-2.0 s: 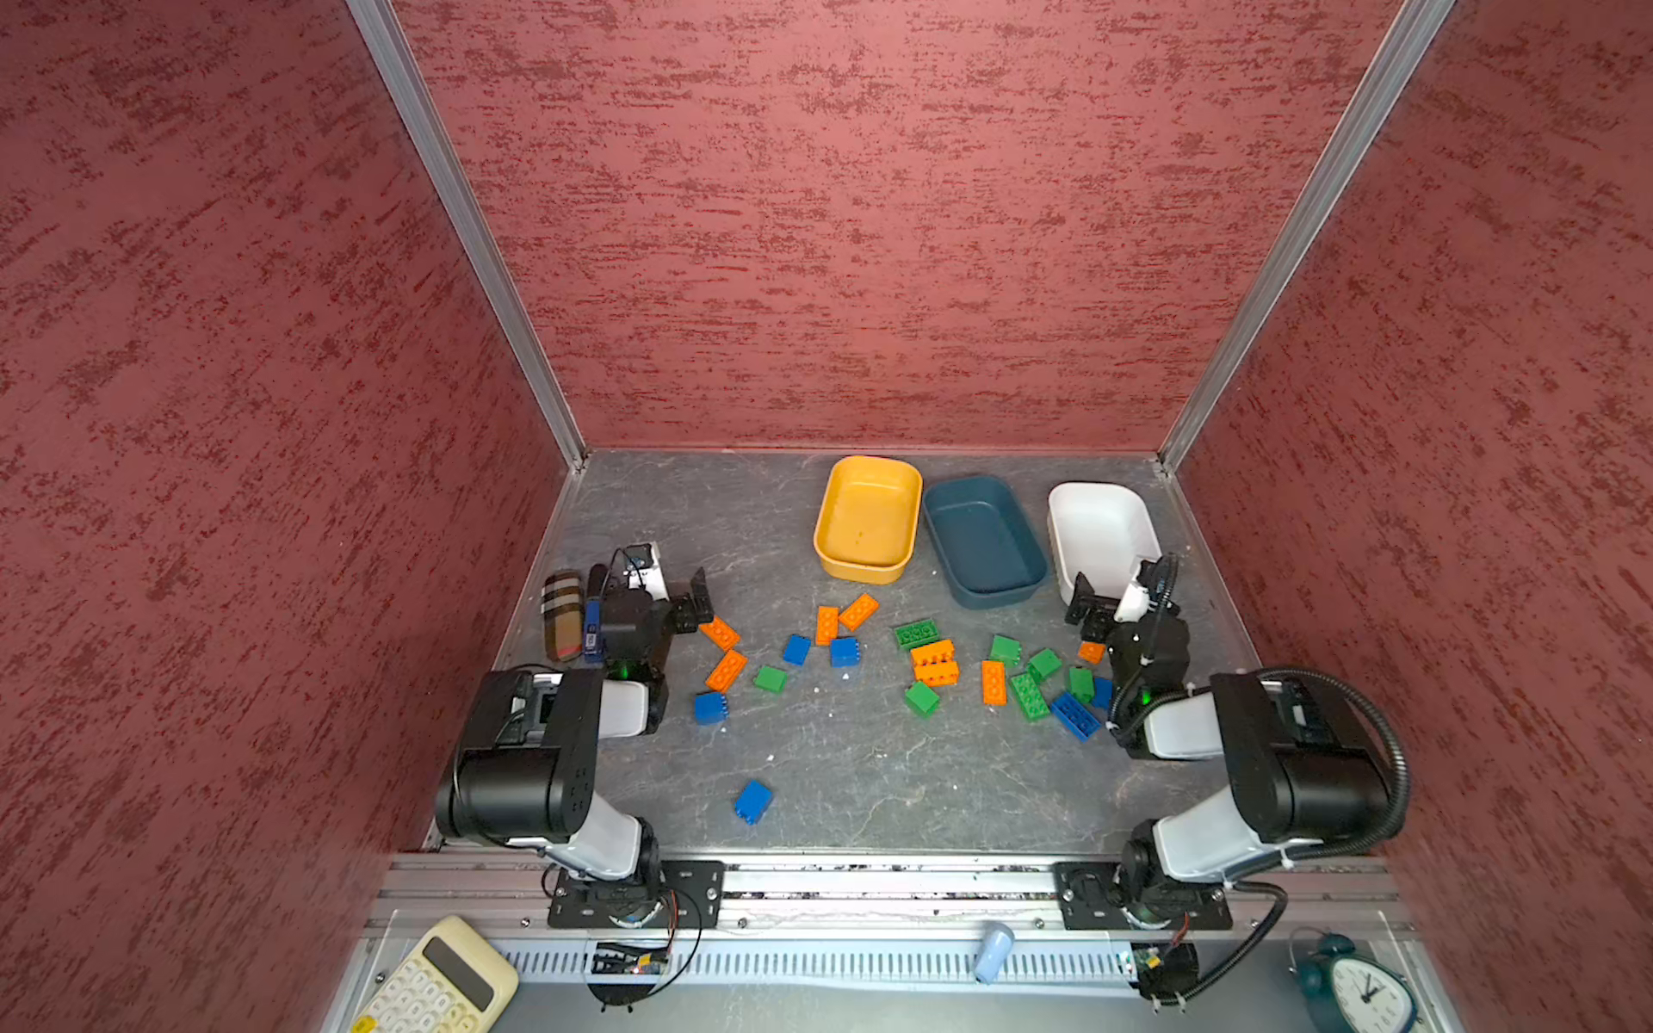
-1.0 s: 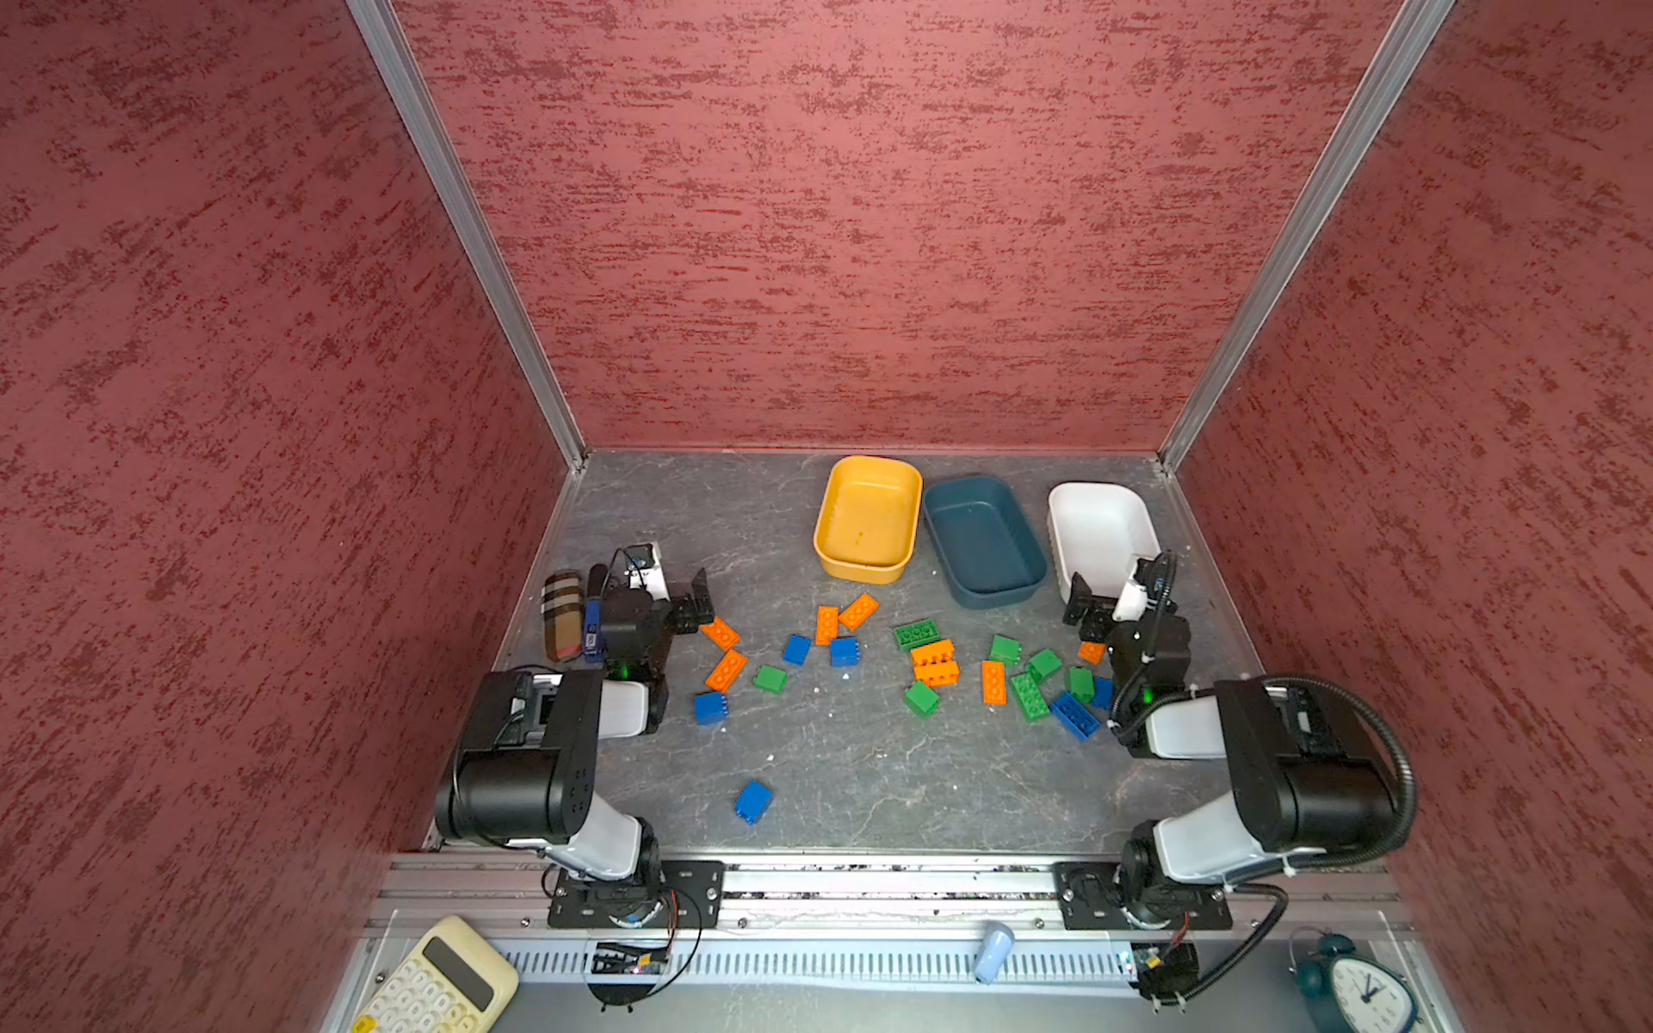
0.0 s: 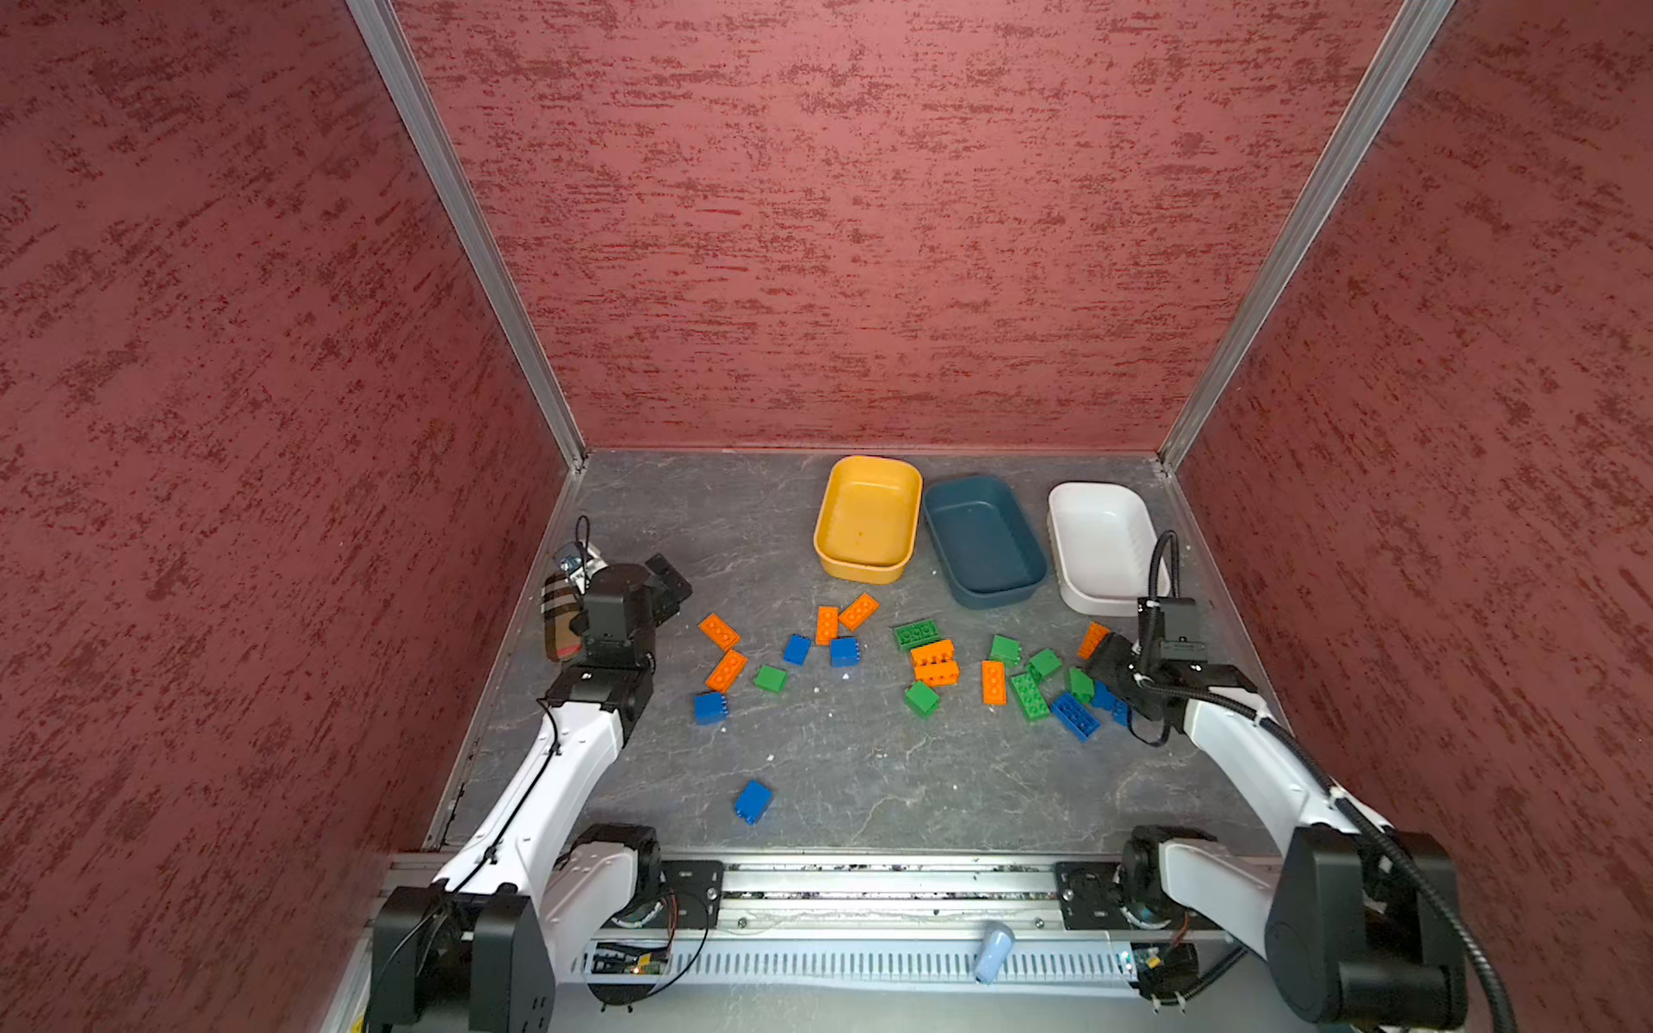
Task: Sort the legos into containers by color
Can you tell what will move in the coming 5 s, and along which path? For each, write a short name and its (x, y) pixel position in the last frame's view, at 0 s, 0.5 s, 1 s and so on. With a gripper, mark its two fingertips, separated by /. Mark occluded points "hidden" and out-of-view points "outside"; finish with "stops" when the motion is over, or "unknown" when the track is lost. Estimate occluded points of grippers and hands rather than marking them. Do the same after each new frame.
small green brick: (1080, 682) (1080, 682) hidden hidden hidden (1082, 547) stops
robot's left gripper: (608, 600)/(662, 560) (621, 605)/(675, 567) (684, 580)/(746, 556) (716, 578)/(778, 560) (718, 585)/(781, 570) (728, 589)/(791, 576) (776, 581)/(841, 582) (911, 618)/(955, 647) (934, 663)/(955, 685) (946, 680)/(958, 693) (967, 626)/(978, 635)
robot's right gripper: (1091, 659)/(1126, 684) (1061, 665)/(1093, 683) (1066, 677)/(1084, 686) (1091, 564)/(1110, 574) (1088, 528)/(1105, 534) (1078, 534)/(1106, 542) (1073, 566)/(1106, 579) (1047, 629)/(1079, 650) stops

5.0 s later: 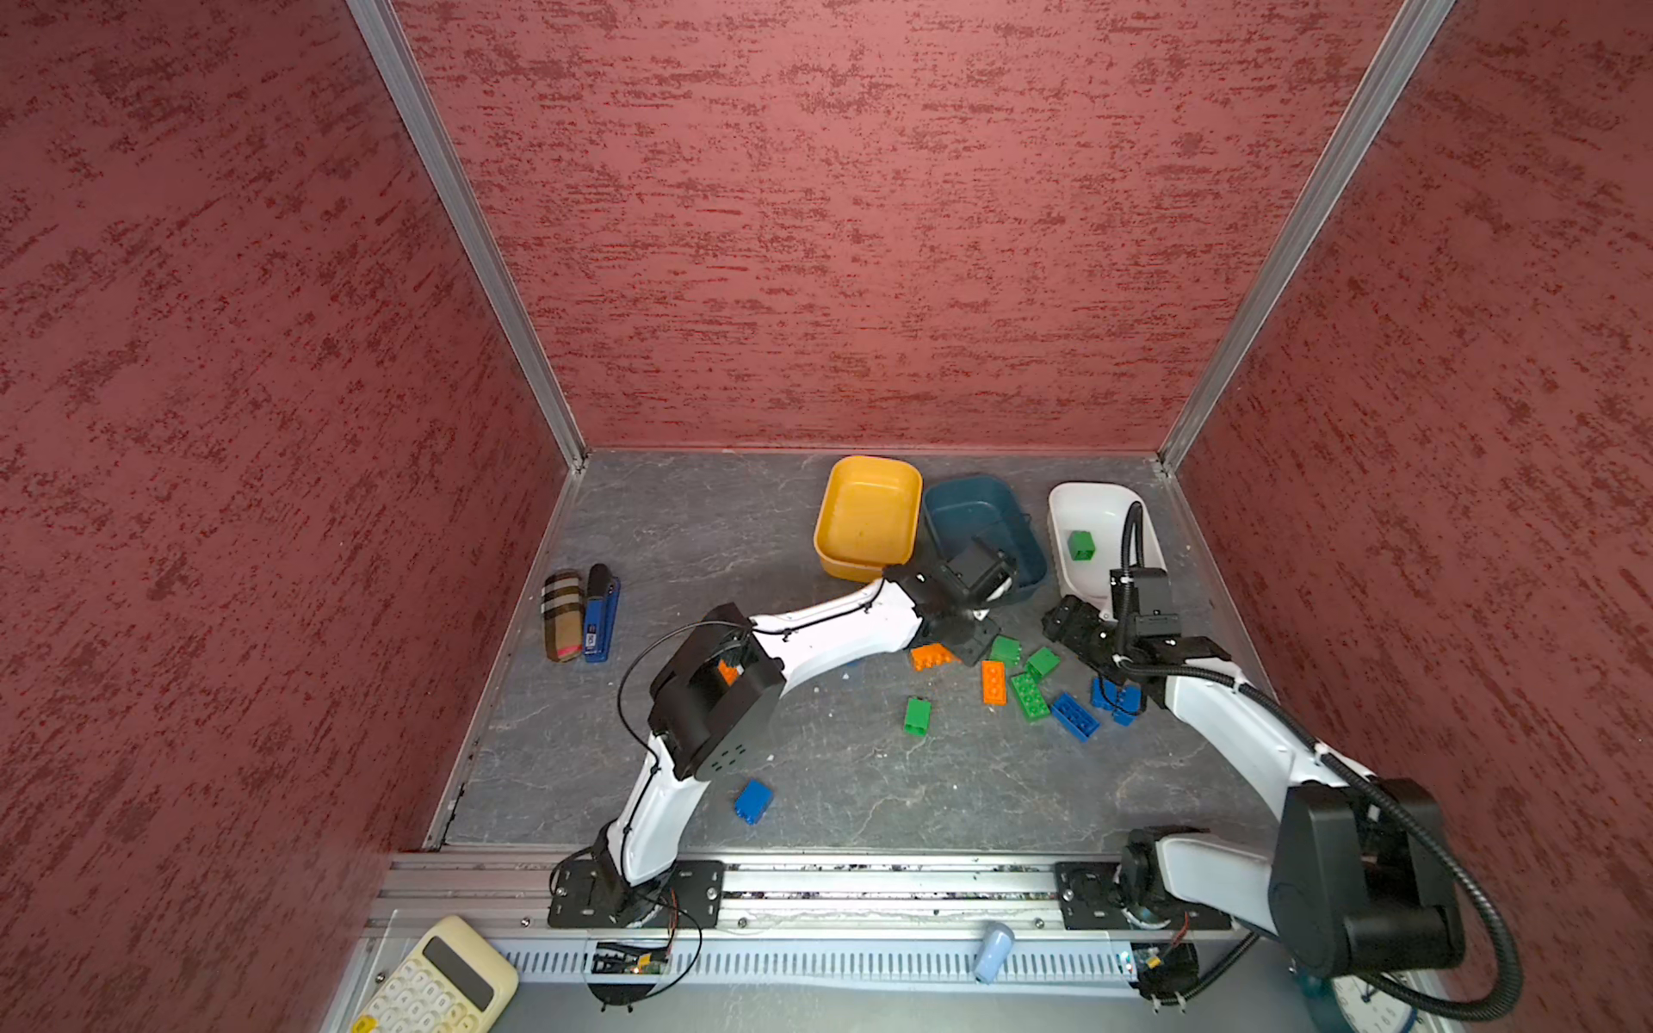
small green brick: (1043, 664) (1043, 664) (1043, 664) hidden hidden hidden hidden hidden (1115, 546) stops
robot's left gripper: (967, 626)/(978, 635) (980, 525)/(992, 526) (965, 538)/(1005, 534) (950, 518)/(1010, 526) (877, 550)/(939, 561) (852, 558)/(916, 566) (843, 564)/(907, 568) (827, 573)/(891, 572) (798, 593)/(862, 588) (796, 621)/(857, 627) (825, 646)/(873, 649)
robot's right gripper: (1044, 618)/(1087, 648) (1038, 633)/(1079, 659) (1031, 642)/(1072, 666) (1029, 657)/(1064, 675) (1031, 660)/(1057, 669) (1039, 638)/(1060, 644) (1100, 567)/(1120, 575) (1116, 540)/(1135, 546) (1107, 525)/(1141, 533) (1118, 507)/(1180, 534) (1127, 511)/(1183, 547)

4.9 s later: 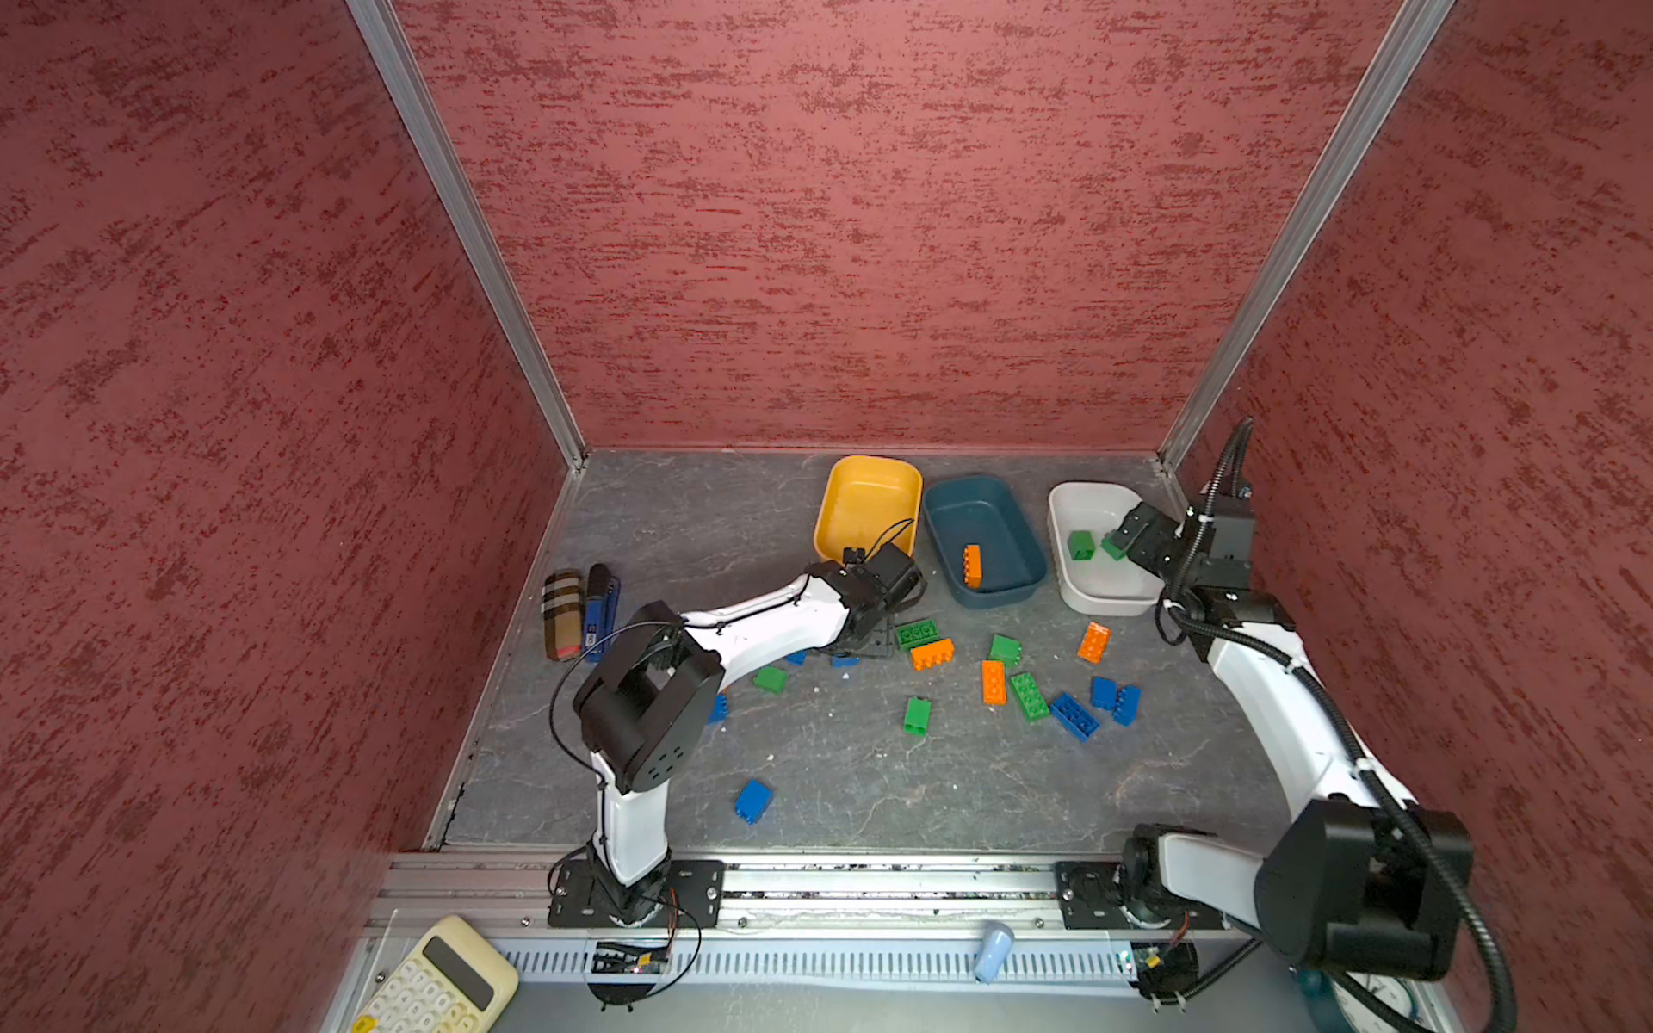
small blue brick: (845, 651) hidden hidden hidden hidden (894, 519) hidden hidden (894, 514) stops
robot's left gripper: (824, 639)/(874, 642) (825, 655)/(864, 655) (843, 647)/(868, 647) (861, 543)/(887, 543) (874, 504)/(897, 504) (866, 493)/(913, 492) (868, 501)/(924, 503) (841, 503)/(899, 504) (812, 521)/(871, 518) (800, 542)/(859, 537) (807, 546)/(865, 541)
robot's right gripper: (1130, 515)/(1188, 551) (1104, 514)/(1160, 546) (1081, 514)/(1136, 544) (1097, 522)/(1153, 554) (1075, 530)/(1133, 552) (1048, 565)/(1104, 582) (1014, 600)/(1065, 622) (991, 631)/(1045, 651) (980, 634)/(1021, 644) (987, 640)/(1021, 649) (995, 641)/(1020, 648)

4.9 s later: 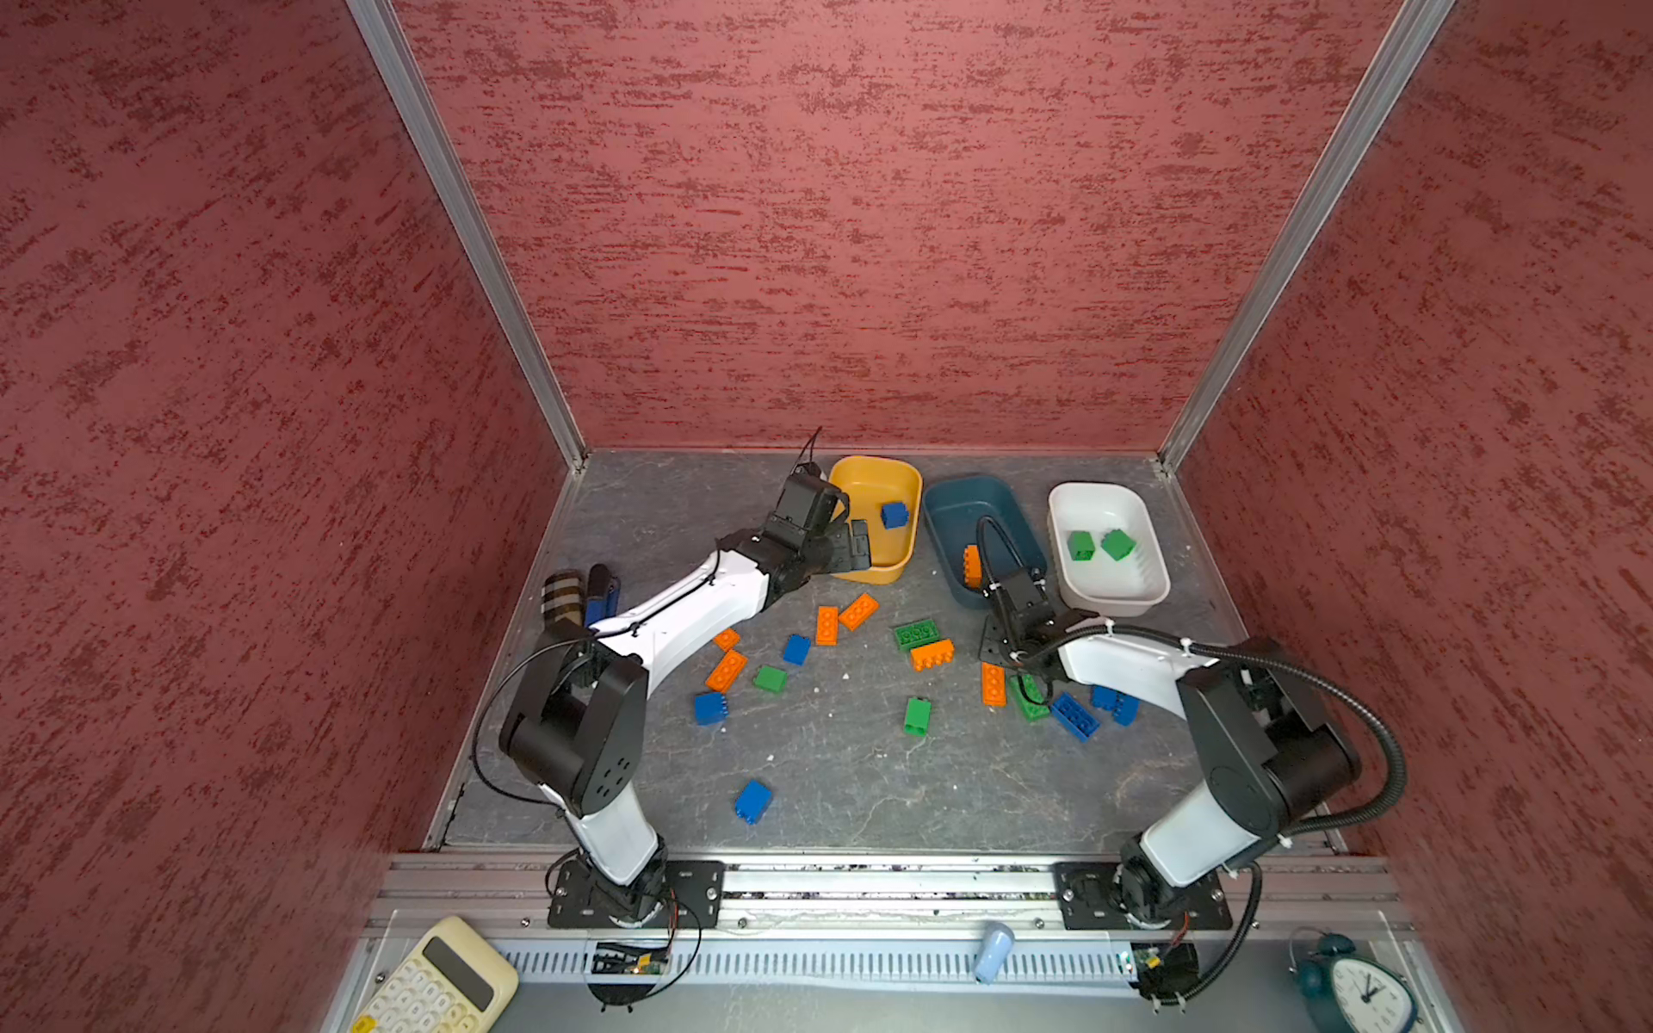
orange brick: hidden hidden (1092, 643) (1092, 643) (1092, 643) (1092, 643) hidden hidden hidden (1041, 605) (1017, 559)
robot's left gripper: (805, 545)/(864, 540) (805, 557)/(863, 552) (798, 564)/(856, 559) (780, 578)/(840, 570) (769, 574)/(830, 566) (769, 579)/(829, 570) (799, 583)/(858, 577) (846, 595)/(905, 606) (884, 613)/(941, 636) (881, 620)/(938, 641) (906, 632)/(957, 653)
robot's right gripper: (991, 643)/(1017, 649) (1032, 607)/(1058, 615) (1086, 552)/(1110, 562) (1085, 556)/(1110, 565) (1081, 545)/(1119, 558) (1079, 575)/(1122, 590) (1072, 628)/(1112, 645) (1069, 640)/(1102, 653) (1065, 638)/(1083, 644) (1028, 613)/(1043, 618) (1007, 557)/(1021, 561)

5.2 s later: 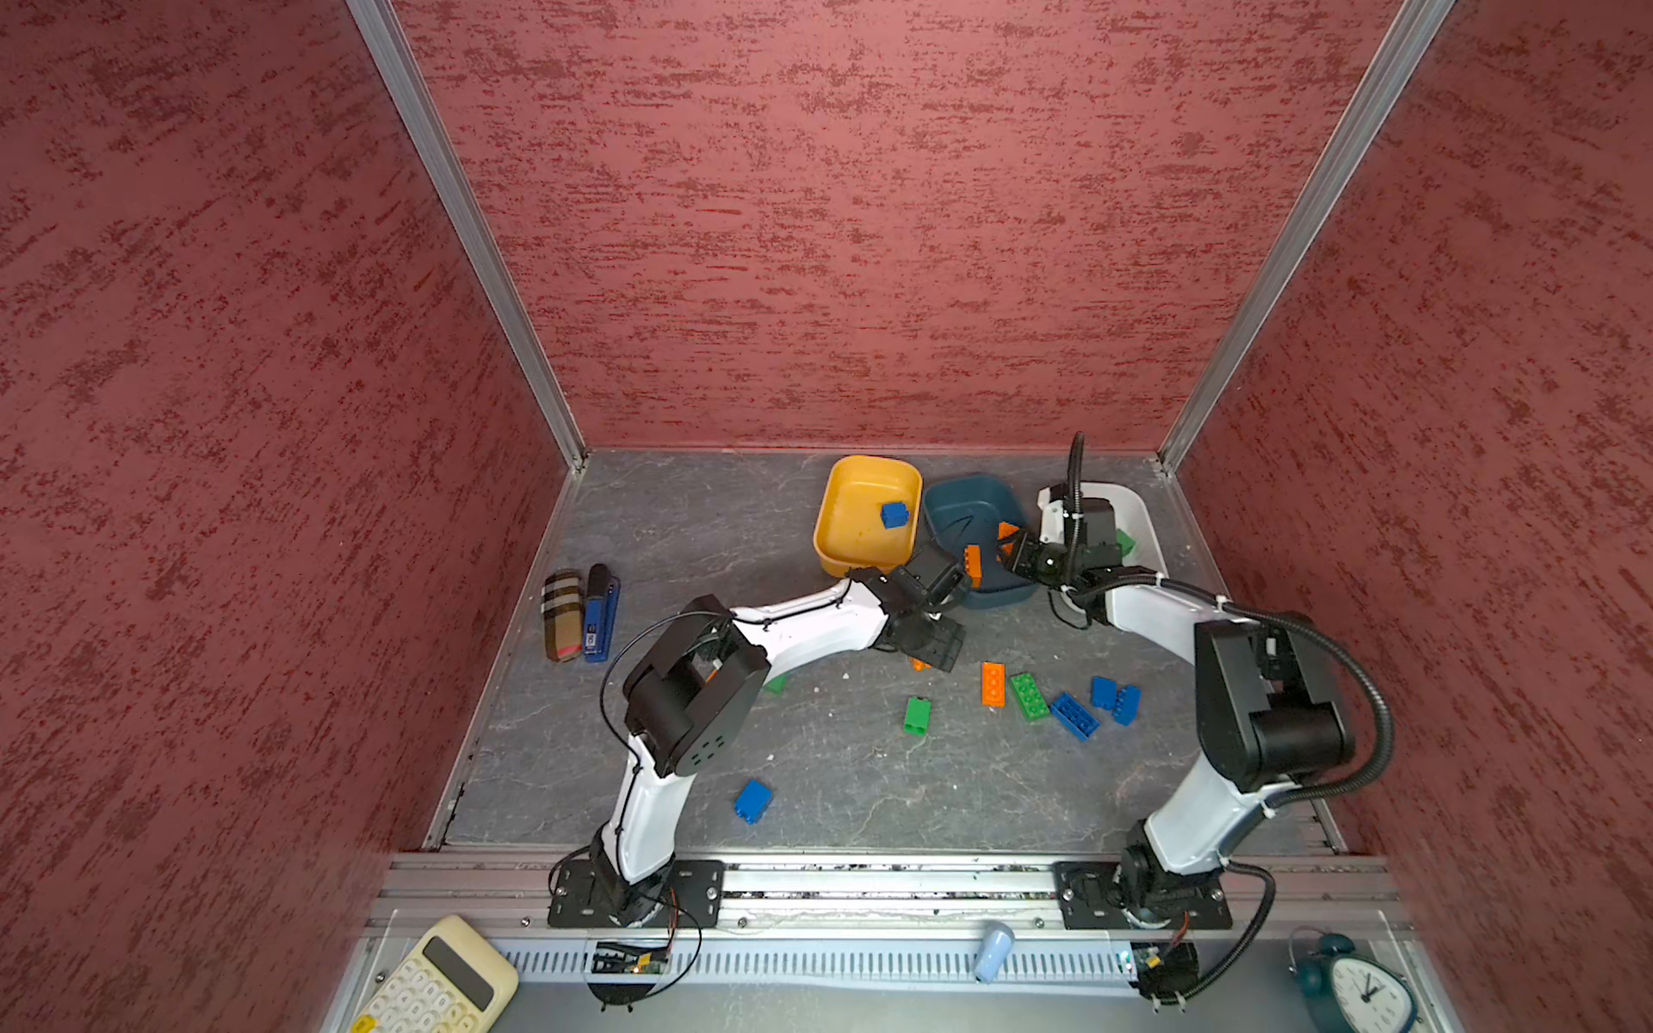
orange brick: (1007, 542) (996, 556) (995, 560) (997, 560) (997, 560) (997, 560) (997, 560) (997, 560) (997, 560) (1001, 565) (1010, 576)
orange brick: (927, 659) (925, 661) (919, 665) (907, 671) hidden hidden hidden hidden hidden (973, 529) (966, 522)
robot's left gripper: (911, 634)/(955, 654) (928, 646)/(954, 662) (932, 642)/(958, 659) (925, 654)/(953, 673) (890, 642)/(944, 673) (888, 673)/(926, 687) (927, 623)/(966, 636) (960, 535)/(997, 541) (960, 502)/(994, 506) (960, 495)/(1003, 500) (945, 495)/(1000, 502)
robot's right gripper: (997, 545)/(1013, 551) (987, 543)/(1030, 559) (1010, 561)/(1059, 579) (1014, 557)/(1062, 577) (1015, 557)/(1063, 578) (1015, 557)/(1064, 578) (1048, 565)/(1102, 590) (1038, 607)/(1091, 625) (1024, 660)/(1065, 677) (1015, 696)/(1049, 705) (1015, 699)/(1043, 704)

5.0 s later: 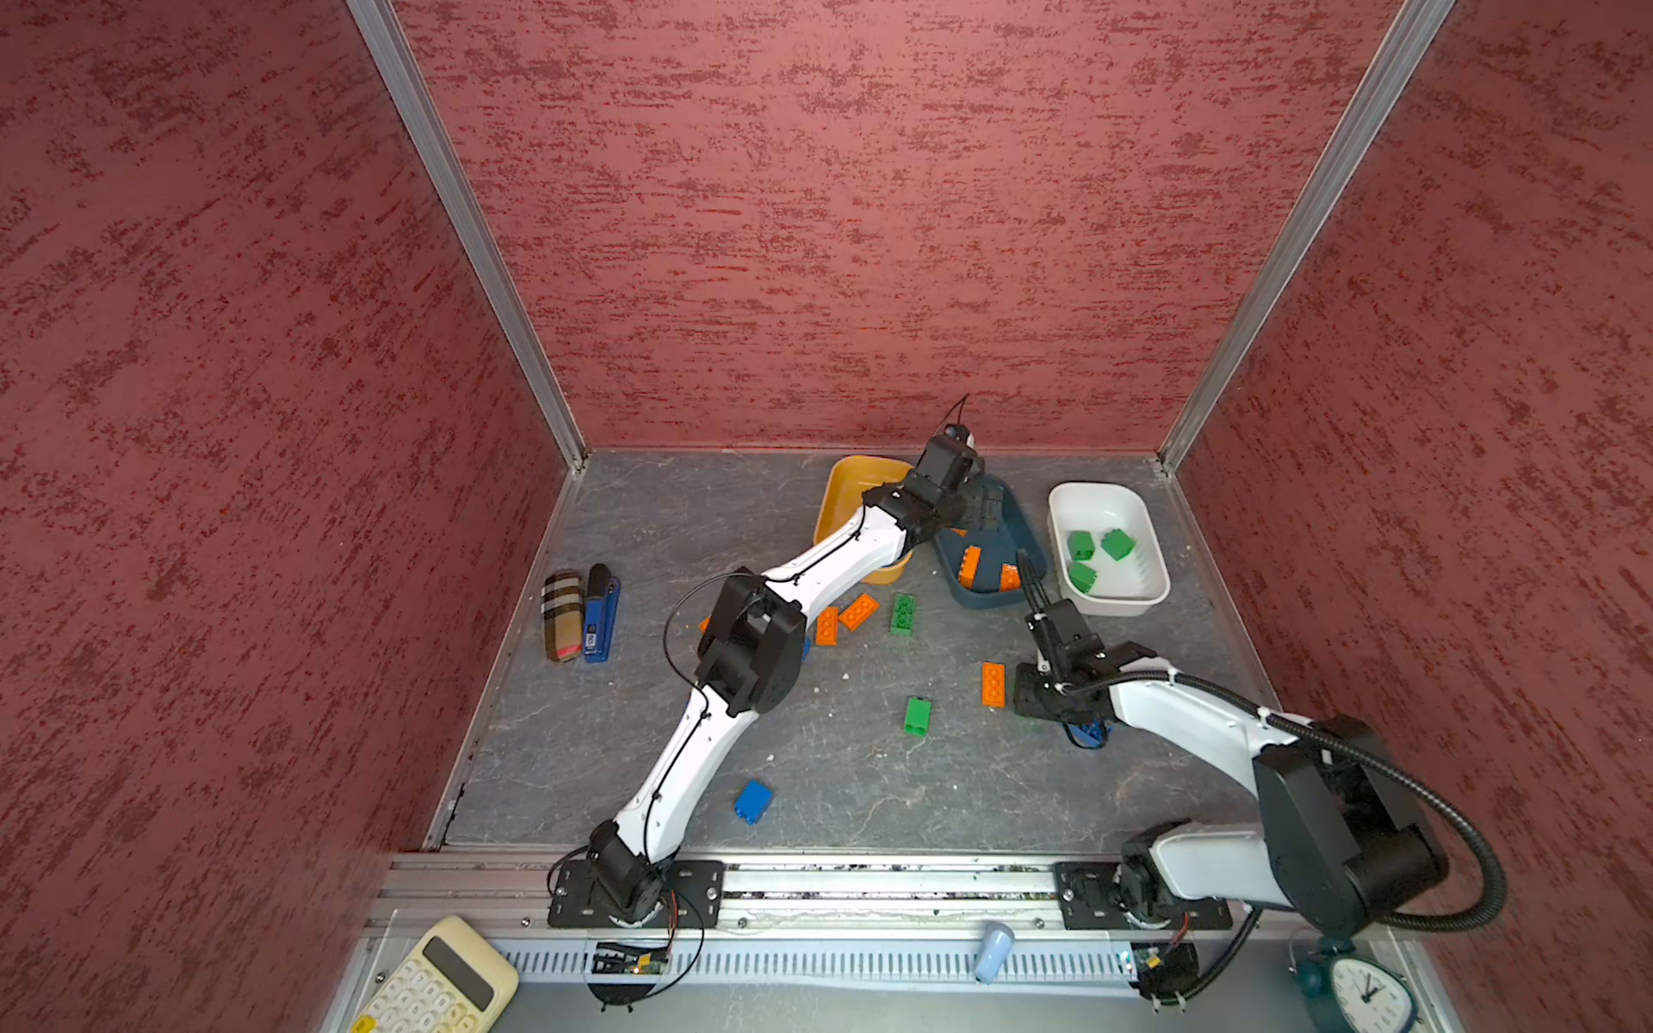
robot's left gripper: (945, 495)/(1001, 502) (914, 491)/(974, 502) (848, 505)/(912, 513) (778, 534)/(844, 534) (745, 564)/(810, 556) (731, 603)/(795, 592) (775, 617)/(826, 620) (806, 625)/(843, 633) (825, 637)/(844, 642) (894, 600)/(913, 606) (966, 569)/(984, 574)
robot's right gripper: (1015, 699)/(1043, 704) (1028, 681)/(1048, 684) (1079, 608)/(1099, 615) (1107, 554)/(1125, 562) (1101, 545)/(1118, 551) (1087, 539)/(1145, 556) (1083, 529)/(1139, 556) (1081, 544)/(1136, 572) (1085, 539)/(1141, 567) (1084, 538)/(1138, 567) (1055, 542)/(1103, 568)

